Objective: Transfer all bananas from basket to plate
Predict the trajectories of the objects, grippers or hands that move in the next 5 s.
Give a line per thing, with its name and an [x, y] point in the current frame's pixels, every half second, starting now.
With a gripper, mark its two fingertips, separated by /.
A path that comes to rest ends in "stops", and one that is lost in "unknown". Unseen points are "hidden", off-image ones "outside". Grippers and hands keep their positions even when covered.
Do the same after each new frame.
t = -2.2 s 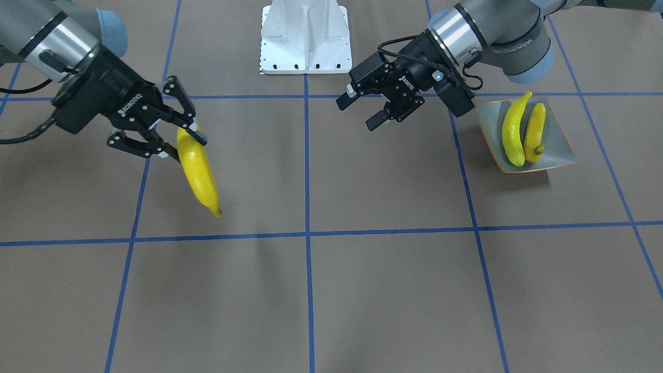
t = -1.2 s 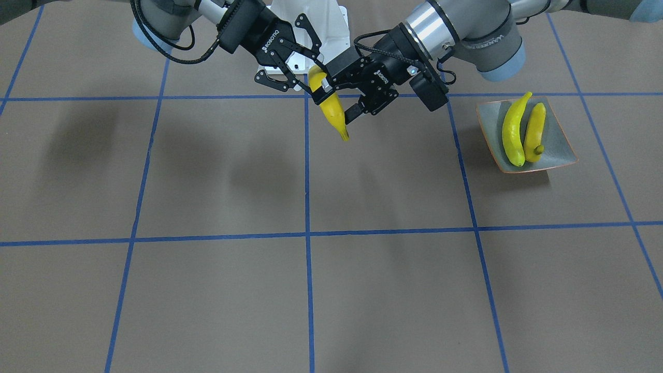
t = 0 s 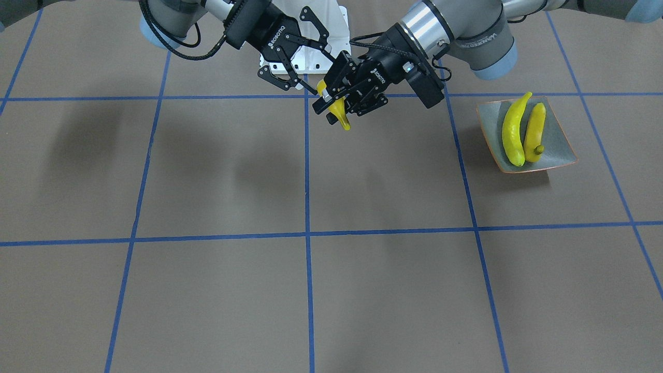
straight yellow banana: [335, 105] [355, 105] [377, 106] [416, 110] [464, 124] [498, 132] [505, 130] [512, 128] stops
slender greenish-yellow banana: [513, 130] [513, 130] [513, 130] [513, 130] [513, 130] [515, 130] [520, 131] [524, 132] stops
robot's left gripper: [328, 120]/[316, 110] [333, 122]/[322, 113] [373, 123]/[363, 116] [434, 128]/[422, 124] [465, 135]/[453, 136] [495, 139]/[481, 143] [508, 135]/[493, 140] [532, 138]/[501, 150] [538, 130]/[497, 139] [491, 108]/[450, 110] [473, 104]/[433, 104]
robot's right gripper: [338, 64]/[318, 90] [321, 75]/[290, 111] [242, 136]/[202, 160] [144, 174]/[94, 194] [97, 183]/[43, 201] [82, 185]/[27, 203] [80, 185]/[25, 203] [79, 184]/[23, 202] [60, 184]/[4, 200] outside outside

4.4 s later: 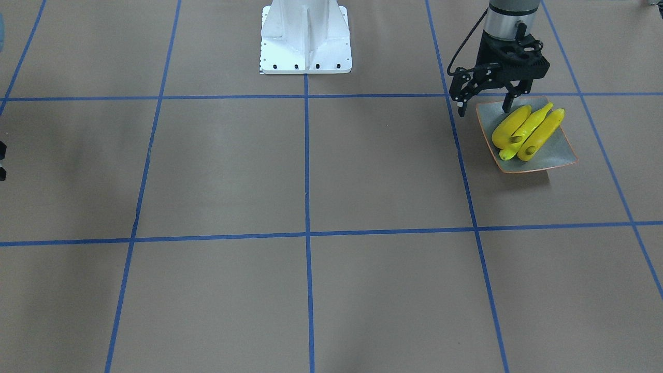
robot's left gripper: [504, 112]/[463, 115] [475, 105]/[434, 104] [470, 104]/[429, 103] [469, 104]/[429, 103] [469, 104]/[429, 103] [469, 104]/[429, 103] [469, 105]/[428, 104] [465, 109]/[425, 108] [464, 109]/[423, 108] [446, 109]/[405, 107] [408, 101]/[367, 96]
robot's right gripper: [3, 180]/outside outside outside outside outside outside outside outside outside outside outside

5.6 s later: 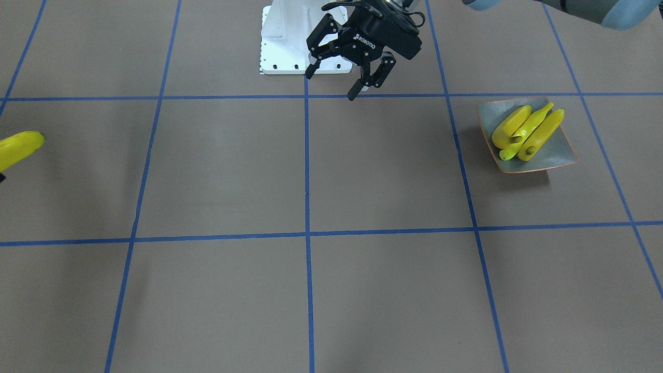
large curved yellow banana: [8, 154] [120, 154] [205, 145] [243, 119] [281, 94] [291, 88] [298, 84] [338, 97] [418, 123] [465, 129] [486, 124]
robot's left gripper: [349, 98]/[310, 77] [331, 90]/[292, 66] [315, 77]/[276, 49] [308, 69]/[269, 39] [303, 63]/[265, 32] [290, 58]/[269, 40] [290, 60]/[274, 48] [334, 83]/[320, 75] [420, 114]/[406, 108] [477, 120]/[463, 114] [515, 116]/[503, 109]
robot's right gripper: outside [160, 164]/[146, 166] [259, 119]/[245, 125] [290, 89]/[276, 98] [300, 75]/[286, 86] [306, 68]/[293, 79] [308, 58]/[281, 85] [260, 105]/[227, 126] [187, 155]/[147, 167] [134, 173]/[88, 181] [122, 176]/[76, 185]

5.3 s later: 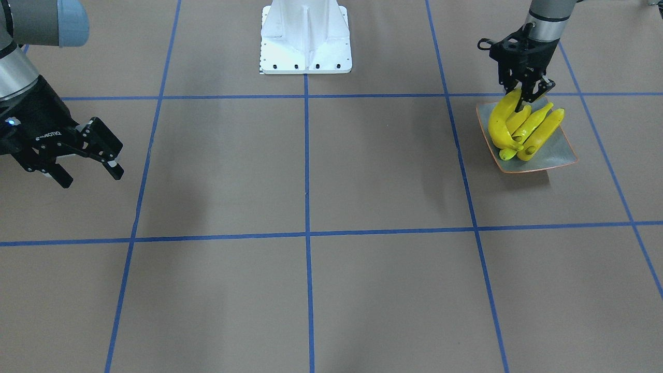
robot's left gripper: [517, 112]/[506, 105] [516, 109]/[506, 102] [530, 113]/[505, 97] [549, 110]/[517, 91] [632, 102]/[588, 88] outside/[661, 103] outside outside outside outside outside
robot's right gripper: [119, 178]/[72, 186] [116, 179]/[69, 187] [114, 181]/[67, 189] [102, 183]/[54, 190] [50, 178]/outside outside outside outside outside outside outside

